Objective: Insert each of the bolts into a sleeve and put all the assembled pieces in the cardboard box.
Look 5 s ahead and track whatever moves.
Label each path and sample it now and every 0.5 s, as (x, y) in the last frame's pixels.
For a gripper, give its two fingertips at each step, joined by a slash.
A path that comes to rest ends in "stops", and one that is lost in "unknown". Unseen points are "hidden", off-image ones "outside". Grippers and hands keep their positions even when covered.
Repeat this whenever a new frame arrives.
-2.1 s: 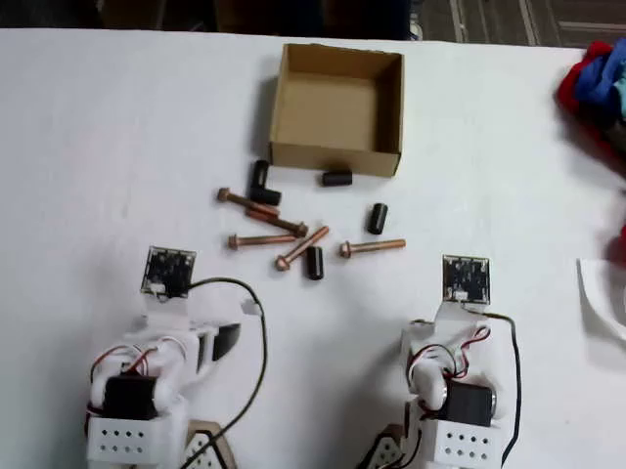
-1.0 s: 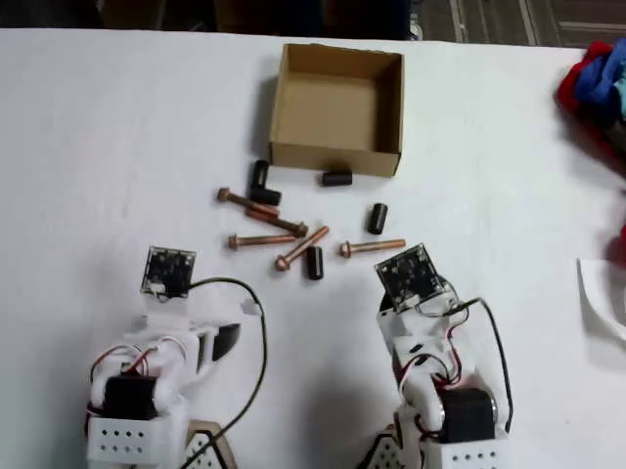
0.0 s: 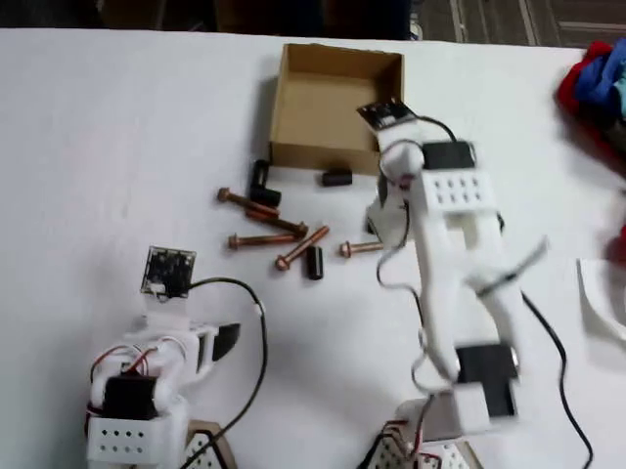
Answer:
left gripper: (181, 327)/(240, 325) (181, 327)/(240, 325) (181, 327)/(240, 325) (181, 327)/(240, 325) (180, 324)/(238, 321) (179, 318)/(236, 314) (169, 302)/(223, 298) (122, 248)/(167, 244) (146, 250)/(188, 257) (196, 262)/(238, 268) (229, 260)/(267, 254)
right gripper: (372, 231)/(403, 221) (366, 229)/(392, 221) (366, 227)/(386, 221) (377, 226)/(394, 222) (396, 243)/(413, 239) (418, 271)/(437, 266) (436, 293)/(456, 287) stops

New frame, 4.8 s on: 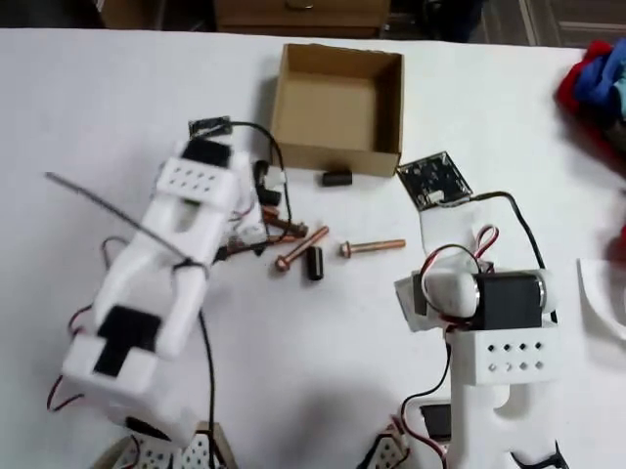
black sleeve: hidden hidden hidden hidden hidden hidden hidden hidden hidden (376, 188) (361, 183)
copper bolt: (262, 240) (262, 240) (262, 240) (243, 254) (223, 267) hidden hidden hidden hidden (262, 118) (307, 116)
left gripper: (217, 258)/(259, 255) (246, 262)/(280, 252) (244, 250)/(276, 238) (229, 257)/(253, 253) (214, 264)/(230, 268) (216, 257)/(230, 261) (219, 250)/(230, 253) (228, 212)/(240, 215) (239, 146)/(254, 148) (255, 121)/(272, 123) (299, 118)/(317, 120)
right gripper: (436, 293)/(456, 287) (435, 296)/(455, 290) (435, 296)/(455, 290) (435, 296)/(455, 290) (435, 296)/(455, 290) (435, 296)/(454, 290) (434, 296)/(454, 290) (430, 277)/(449, 272) (401, 226)/(422, 221) (364, 190)/(385, 184) (350, 186)/(370, 179)

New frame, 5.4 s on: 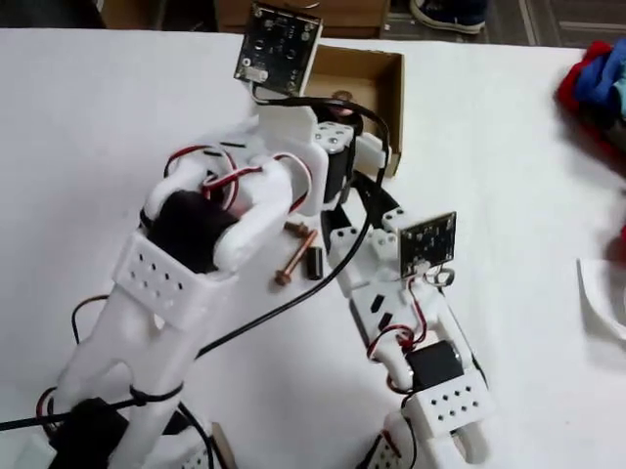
black sleeve: (349, 180) (352, 179) (354, 179) (352, 182) (351, 182) (350, 183) (356, 177) (379, 144) hidden hidden hidden
copper bolt: (342, 114) (347, 115) (350, 119) (351, 133) hidden hidden (359, 164) (380, 138) hidden hidden hidden
left gripper: (334, 115)/(352, 118) (337, 115)/(356, 118) (341, 118)/(359, 122) (338, 132)/(359, 139) (323, 136)/(351, 157) (307, 141)/(344, 175) (243, 151)/(287, 166) (166, 215)/(211, 217) (154, 236)/(197, 238) (155, 233)/(198, 233) (155, 233)/(198, 233)
right gripper: (339, 183)/(358, 175) (342, 181)/(361, 173) (344, 181)/(363, 173) (341, 184)/(361, 176) (341, 184)/(361, 176) (341, 184)/(361, 176) (347, 174)/(368, 167) (372, 144)/(389, 141) (376, 134)/(393, 132) (375, 134)/(399, 132) (381, 134)/(408, 134)

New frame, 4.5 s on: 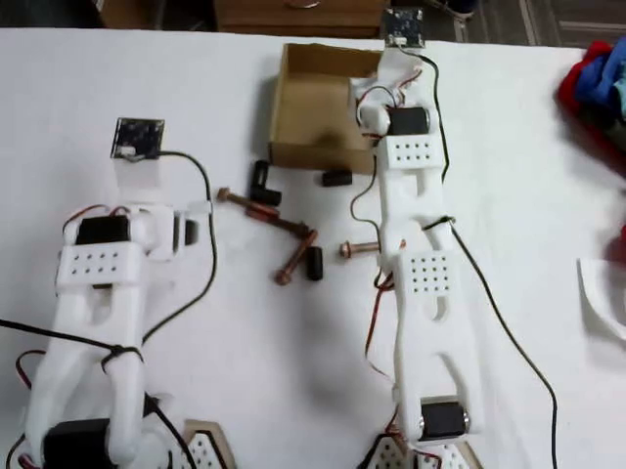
left gripper: (155, 233)/(198, 233) (155, 233)/(198, 233) (155, 233)/(198, 233) (156, 237)/(200, 238) (156, 237)/(200, 238) (156, 237)/(200, 238) (149, 239)/(192, 237) (141, 241)/(184, 236) stops
right gripper: (375, 134)/(399, 132) (381, 134)/(408, 134) (403, 132)/(432, 134) (413, 149)/(439, 150) (399, 144)/(426, 146) (407, 126)/(436, 128) (367, 178)/(395, 173) (326, 229)/(354, 219) (303, 267)/(330, 254) (304, 274)/(328, 264) (313, 263)/(331, 255)

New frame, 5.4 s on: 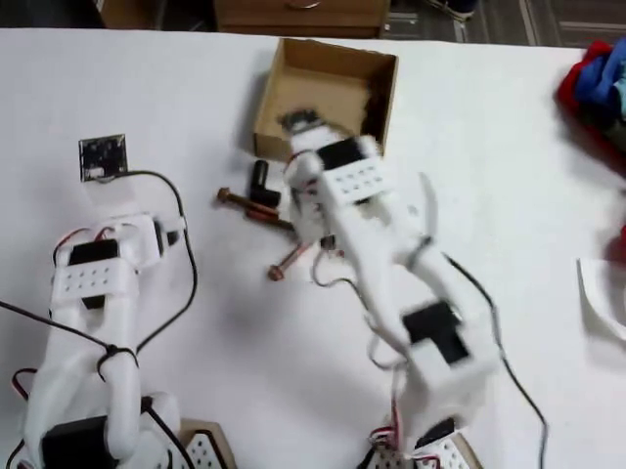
copper bolt: (293, 255) (293, 255) (293, 255) (293, 252) (293, 250) (293, 248) (302, 260) (314, 273) (318, 275) stops
left gripper: (137, 242)/(179, 235) (201, 251)/(240, 253) (264, 259)/(301, 270) (262, 265)/(289, 275) (260, 270)/(277, 280) (260, 262)/(273, 270) (262, 246)/(278, 254) (264, 243)/(283, 253) (277, 261)/(296, 272) (295, 283)/(309, 294) (303, 283)/(318, 295)
right gripper: (328, 247)/(345, 240) (405, 261)/(423, 260) (482, 276)/(501, 279) (482, 276)/(501, 279) (482, 276)/(501, 279) (482, 276)/(501, 279) (483, 276)/(502, 279) (484, 276)/(503, 279) (499, 279)/(517, 285) (521, 285)/(538, 292) (522, 285)/(539, 292)

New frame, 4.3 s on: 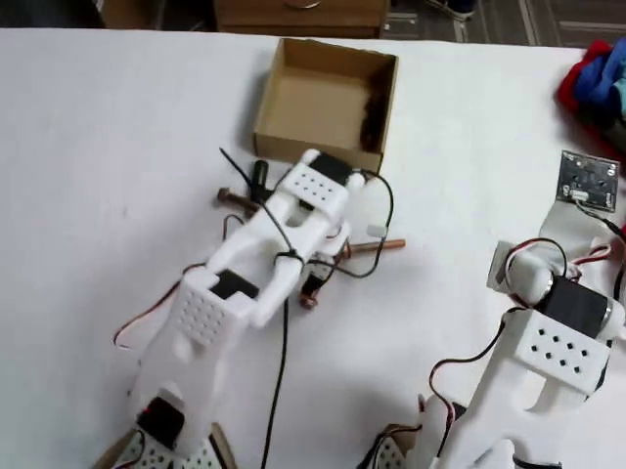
copper bolt: (321, 277) (321, 277) (321, 277) (321, 277) (321, 277) (317, 277) (281, 266) (233, 256) (236, 272) stops
left gripper: (291, 282)/(305, 294) (299, 283)/(315, 295) (308, 283)/(324, 296) (300, 277)/(316, 289) (301, 279)/(318, 290) (299, 290)/(311, 300) (260, 277)/(267, 286) (208, 254)/(210, 266) (210, 263)/(212, 275) (211, 280)/(233, 287) (212, 279)/(236, 280)

